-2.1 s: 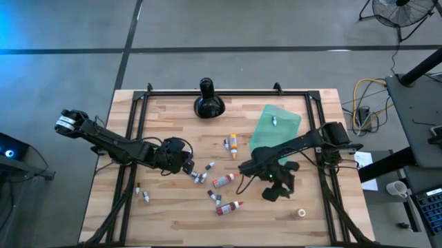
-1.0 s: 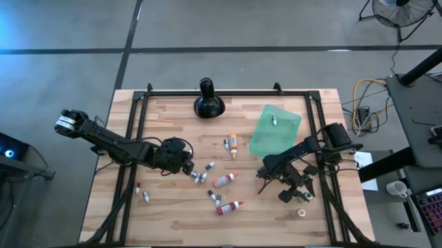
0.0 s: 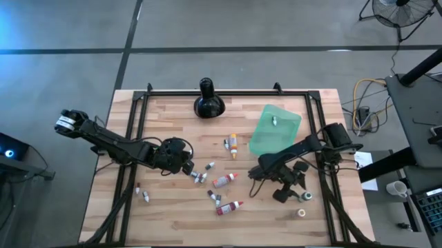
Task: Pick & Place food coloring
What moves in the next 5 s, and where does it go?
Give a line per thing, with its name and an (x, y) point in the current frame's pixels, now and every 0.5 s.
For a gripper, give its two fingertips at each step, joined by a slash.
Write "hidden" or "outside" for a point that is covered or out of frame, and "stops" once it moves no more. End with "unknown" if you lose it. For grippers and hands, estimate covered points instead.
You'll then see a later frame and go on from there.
red food coloring bottle: (224, 180) (224, 180) (224, 180) (224, 180) (224, 180) (224, 180) (223, 180) (223, 180) (225, 179) (238, 175) (260, 175)
robot's right gripper: (300, 198)/(305, 190) (267, 189)/(264, 180) (249, 182)/(246, 174) (244, 181)/(242, 172) (236, 183)/(233, 175) (233, 181)/(230, 173) (232, 180)/(229, 172) (231, 181)/(228, 173) (229, 179)/(228, 175) (247, 173)/(247, 169) (279, 184)/(281, 180)

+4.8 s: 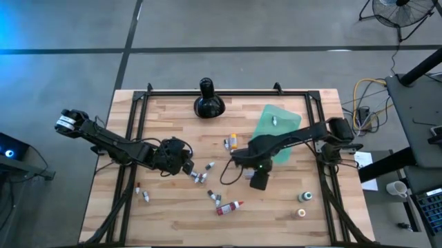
red food coloring bottle: (254, 174) (268, 178) (281, 182) (285, 183) stops
robot's right gripper: (264, 179)/(265, 175) (289, 187)/(293, 183) (289, 188)/(293, 183) (281, 182)/(286, 175) (254, 186)/(253, 177) (237, 196)/(232, 189) (239, 209)/(235, 202) (236, 207)/(233, 198) (236, 206)/(235, 198) (239, 210)/(239, 201) (236, 207)/(238, 198)

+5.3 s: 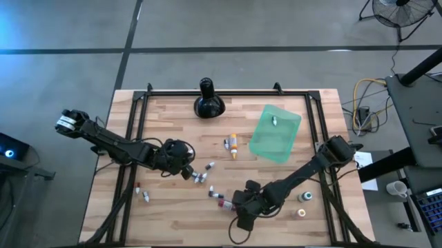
dark red food coloring bottle: (230, 206) (230, 206) (230, 206) (230, 206) (230, 205) (230, 205) hidden (269, 199) (272, 205) (270, 207) (267, 209)
robot's right gripper: (238, 211)/(240, 203) (240, 215)/(243, 207) (240, 216)/(243, 207) (239, 212)/(240, 203) (236, 214)/(238, 205) (236, 211)/(238, 205) (252, 208)/(255, 204) (271, 209)/(277, 206) (271, 212)/(277, 210) stops

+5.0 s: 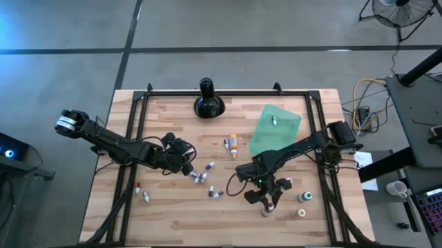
dark red food coloring bottle: (267, 209) (262, 207) (259, 204) stops
robot's right gripper: (268, 211)/(274, 209) (263, 212)/(269, 209) (261, 211)/(267, 209) (234, 168)/(238, 167) (229, 151)/(233, 151) (225, 146)/(230, 146) (227, 156)/(234, 156) (230, 154)/(237, 153) (229, 148)/(236, 147) stops

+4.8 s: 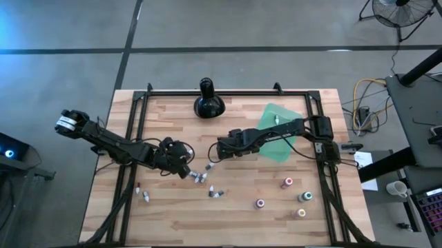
orange food coloring bottle: hidden hidden hidden (264, 189) (265, 192) (264, 190) (260, 185) (257, 182) hidden hidden hidden
robot's right gripper: (230, 152)/(237, 151) (231, 151)/(235, 150) (236, 165)/(240, 163) (260, 191)/(264, 189) (267, 195)/(271, 194) (264, 194)/(270, 191) (259, 188)/(265, 185) (253, 182)/(260, 177) (241, 173)/(246, 166) (247, 175)/(247, 165) (262, 179)/(270, 172)

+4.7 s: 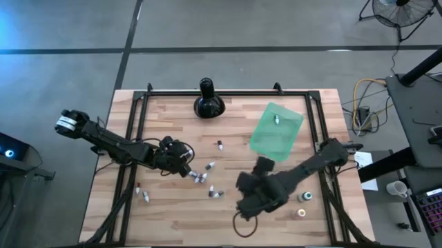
red food coloring bottle: hidden hidden hidden hidden hidden hidden hidden hidden hidden (289, 134) (294, 122)
robot's left gripper: (189, 152)/(191, 155) (189, 152)/(191, 155) (189, 152)/(191, 155) (189, 152)/(191, 155) (190, 152)/(191, 155) (190, 152)/(191, 155) (190, 152)/(191, 155) (190, 152)/(191, 155) (190, 152)/(191, 155) (189, 154)/(191, 156) (193, 143)/(196, 145)
robot's right gripper: (249, 183)/(252, 173) (286, 178)/(296, 175) (287, 176)/(296, 175) (287, 182)/(296, 182) (286, 181)/(295, 180) (286, 182)/(293, 181) (287, 182)/(292, 182) (292, 160)/(297, 160) (283, 139)/(287, 138) (292, 133)/(296, 134) (293, 121)/(297, 121)

